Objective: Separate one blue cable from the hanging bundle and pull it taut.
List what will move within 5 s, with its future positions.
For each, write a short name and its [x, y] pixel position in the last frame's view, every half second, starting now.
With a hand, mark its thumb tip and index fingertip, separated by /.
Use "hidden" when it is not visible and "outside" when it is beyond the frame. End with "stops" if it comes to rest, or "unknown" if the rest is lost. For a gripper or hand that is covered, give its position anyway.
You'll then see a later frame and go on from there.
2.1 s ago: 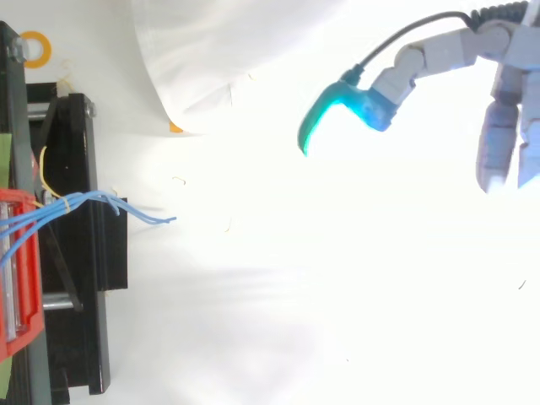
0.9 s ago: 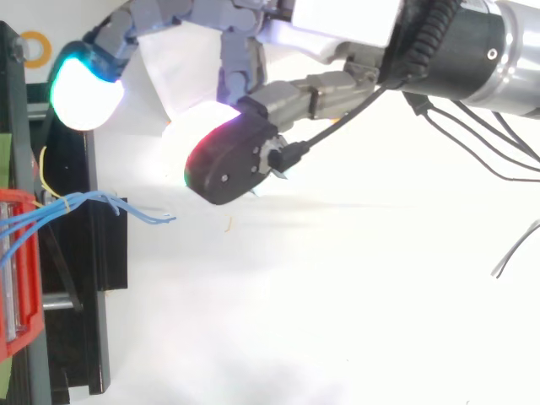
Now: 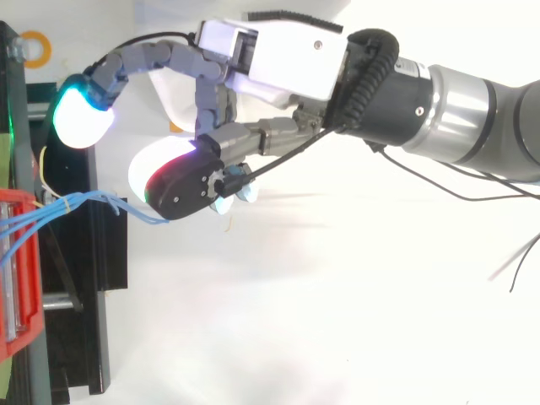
blue cable bundle: [74, 204] [74, 212] [79, 225] [88, 229] [93, 236] [103, 225] [105, 223] [102, 222] [100, 207] [100, 202] [103, 205]
robot hand: [143, 199]/[76, 139] [137, 262]/[70, 195] [137, 312]/[68, 247] [142, 320]/[70, 271] [148, 305]/[79, 286] [158, 216]/[126, 260] [154, 196]/[125, 257] [128, 171]/[103, 255] [116, 131]/[95, 237] [107, 121]/[90, 234] [102, 139]/[93, 243]

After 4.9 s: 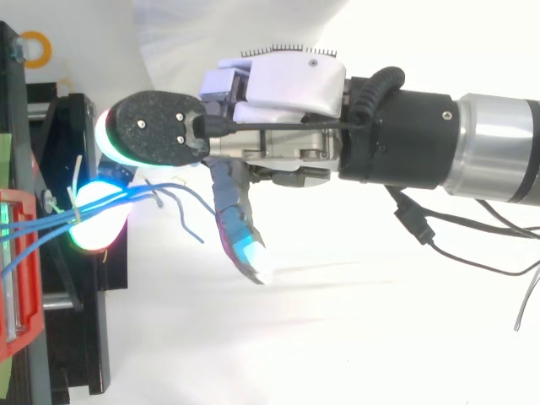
blue cable bundle: [103, 205] [103, 207] [104, 208] [104, 211] [105, 212] [112, 222] [119, 228] [125, 227] [130, 227] [140, 228] [155, 234]
robot hand: [104, 131]/[93, 242] [96, 174]/[94, 248] [103, 188]/[105, 246] [100, 181]/[111, 249] [100, 179]/[118, 251] [114, 198]/[140, 255] [129, 212]/[161, 255] [138, 215]/[175, 251] [143, 217]/[185, 247] [158, 219]/[203, 243] [184, 231]/[230, 248]

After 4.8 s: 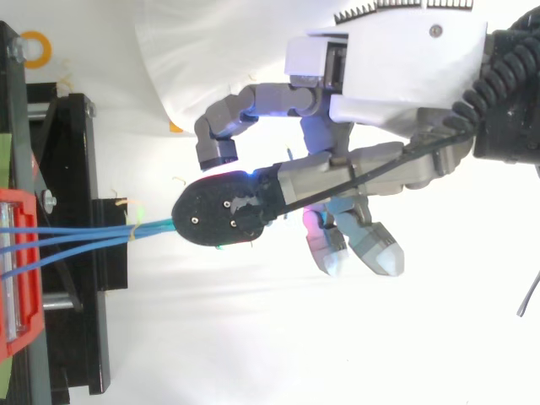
blue cable bundle: [152, 228] [159, 244] [164, 257] [164, 260] [161, 263] [157, 265] [156, 263] stops
robot hand: [180, 222]/[226, 241] [191, 244]/[235, 259] [200, 262]/[242, 273] [205, 265]/[245, 276] [204, 267]/[243, 277] [197, 271]/[236, 280] [209, 306]/[234, 282] [210, 313]/[233, 283] [204, 296]/[233, 283] [207, 300]/[236, 283] [205, 296]/[236, 283]

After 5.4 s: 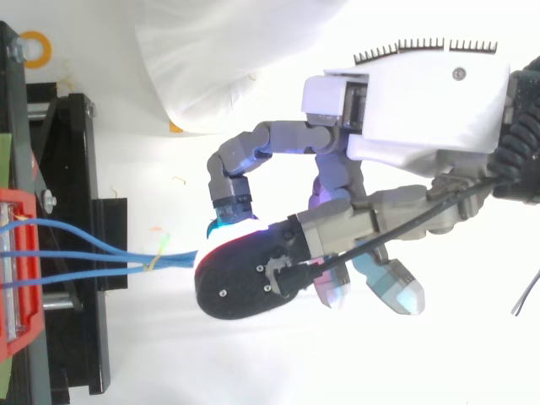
robot hand: [203, 293]/[236, 283] [219, 312]/[237, 282] [226, 320]/[236, 278] [201, 286]/[236, 278] [217, 309]/[234, 278] [234, 332]/[233, 278] [198, 284]/[231, 278] [212, 299]/[231, 278] [229, 326]/[231, 274] [216, 304]/[230, 275] [205, 283]/[228, 275]

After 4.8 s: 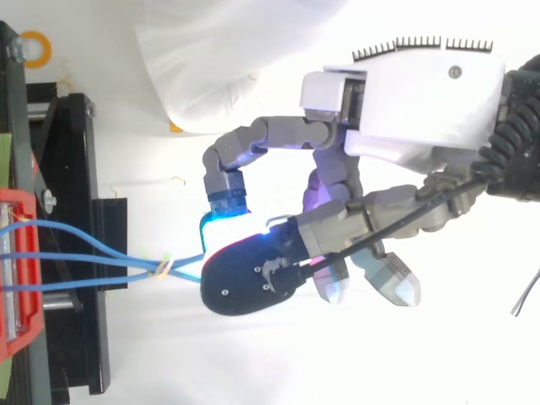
robot hand: [208, 291]/[229, 275] [199, 270]/[227, 276] [192, 256]/[226, 277] [205, 290]/[225, 275] [205, 292]/[225, 273] [200, 284]/[224, 273] [200, 286]/[224, 273] [213, 306]/[223, 274] [224, 325]/[221, 275] [212, 312]/[220, 276] [219, 322]/[218, 274]

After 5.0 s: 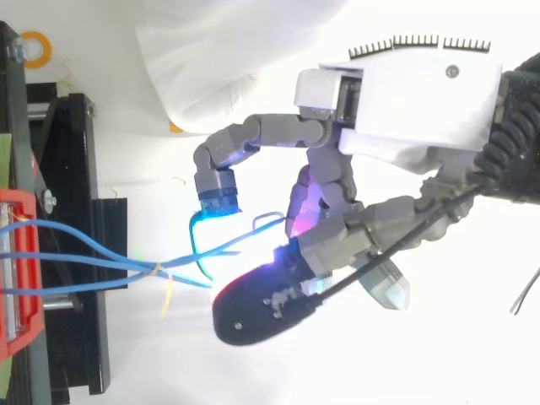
robot hand: [219, 322]/[218, 274] [186, 267]/[219, 275] [187, 275]/[218, 278] [190, 281]/[219, 278] [196, 295]/[219, 278] [204, 310]/[219, 278] [195, 293]/[219, 278] [196, 292]/[219, 278] [197, 292]/[219, 277] [199, 294]/[219, 277] [204, 307]/[219, 277]

